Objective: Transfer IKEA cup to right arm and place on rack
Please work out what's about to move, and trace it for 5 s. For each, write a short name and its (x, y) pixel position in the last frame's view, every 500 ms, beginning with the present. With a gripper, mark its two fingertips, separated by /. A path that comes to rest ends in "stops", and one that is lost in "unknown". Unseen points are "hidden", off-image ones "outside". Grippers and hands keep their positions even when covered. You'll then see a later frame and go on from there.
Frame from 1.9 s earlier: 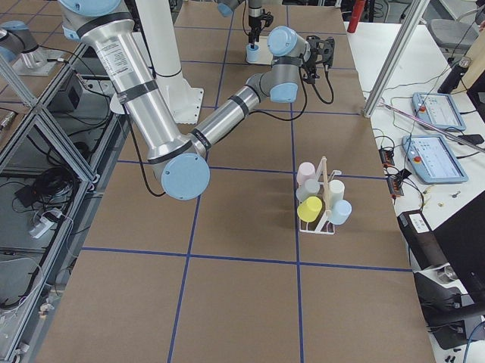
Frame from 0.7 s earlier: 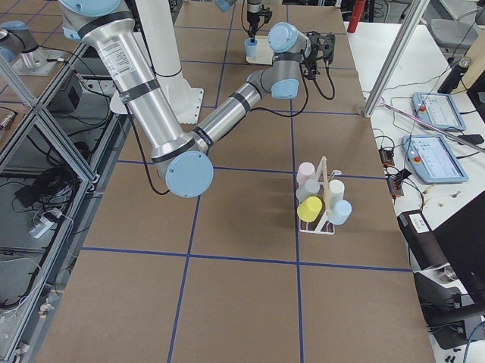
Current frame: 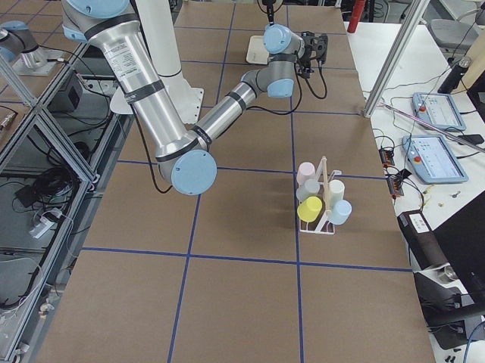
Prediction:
light blue cup: (271, 33) (283, 28) (294, 24) (304, 19) (300, 16) (296, 20) (294, 25) (295, 30) (294, 33) (293, 36) (291, 38)
robot's left gripper: (272, 27)/(272, 27) (284, 27)/(284, 27) (292, 29)/(292, 29) (298, 22)/(298, 22) (294, 22)/(294, 21) (288, 26)/(289, 26) (286, 32)/(287, 31) (287, 37)/(288, 37) (287, 39)/(287, 39) (284, 42)/(285, 41) (283, 42)/(283, 42)
robot's right gripper: (315, 47)/(312, 71) (305, 41)/(301, 64) (297, 37)/(294, 59) (298, 34)/(294, 56) (298, 26)/(293, 49) (297, 21)/(292, 43) (296, 25)/(291, 46) stops

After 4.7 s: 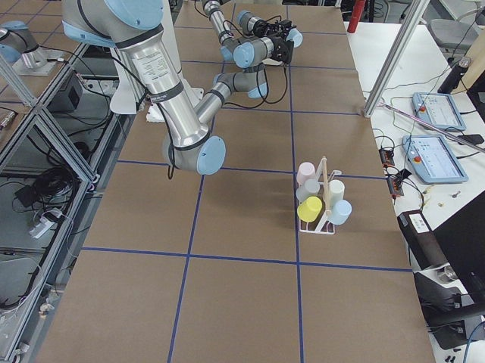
light blue cup: (293, 37) (291, 38) (289, 39) (288, 39) (288, 38) (289, 38) (289, 37) (297, 39) (309, 46) (322, 70) (335, 95)
robot's left gripper: (284, 41)/(284, 41) (281, 43)/(282, 43) (280, 44)/(280, 44) (279, 43)/(280, 43) (279, 43)/(279, 42) (279, 42)/(279, 42) (276, 47)/(282, 36) (273, 48)/(283, 28) (271, 39)/(279, 19) (276, 37)/(282, 17) (281, 42)/(286, 24)
robot's right gripper: (295, 27)/(291, 48) (295, 27)/(292, 48) (295, 27)/(292, 49) (295, 28)/(292, 49) (295, 28)/(292, 48) (295, 29)/(292, 47) (295, 29)/(293, 44) (302, 28)/(299, 43) (319, 38)/(317, 55) (336, 69)/(335, 86) (350, 94)/(350, 109)

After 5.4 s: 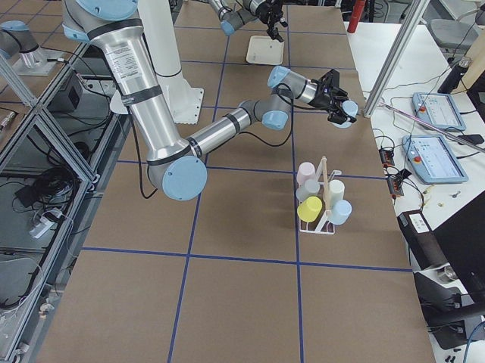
light blue cup: (346, 114) (346, 132) (346, 149) (345, 157) (345, 159) (345, 161) (343, 162) (341, 163) (340, 166) (339, 168) (338, 169)
robot's left gripper: (283, 39)/(287, 25) (285, 31)/(286, 24) stops
robot's right gripper: (356, 109)/(356, 122) (358, 129)/(358, 140) (356, 146)/(357, 156) (357, 155)/(358, 166) (357, 156)/(359, 167) (356, 157)/(357, 167) (353, 157)/(354, 167) (351, 160)/(352, 171) (349, 163)/(350, 173) stops

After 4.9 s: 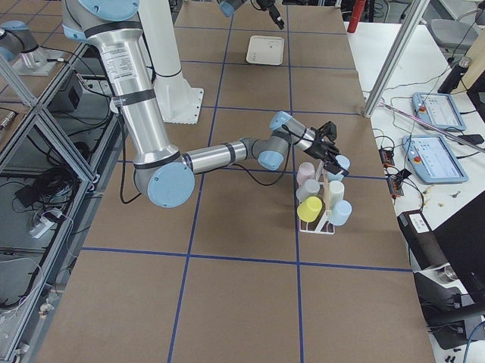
robot's left gripper: (283, 28)/(283, 25) (283, 28)/(283, 25) (283, 28)/(283, 25) (283, 27)/(283, 24) (285, 20)/(284, 18) (291, 4)/(287, 7) outside/(288, 1) outside outside outside outside
robot's right gripper: (346, 164)/(347, 174) (345, 164)/(347, 174) (342, 159)/(344, 174) (344, 152)/(347, 168) (344, 145)/(350, 162) (333, 163)/(343, 182) (314, 178)/(325, 201) (291, 196)/(301, 220) (277, 215)/(284, 241) (260, 238)/(263, 265) (261, 234)/(263, 261)

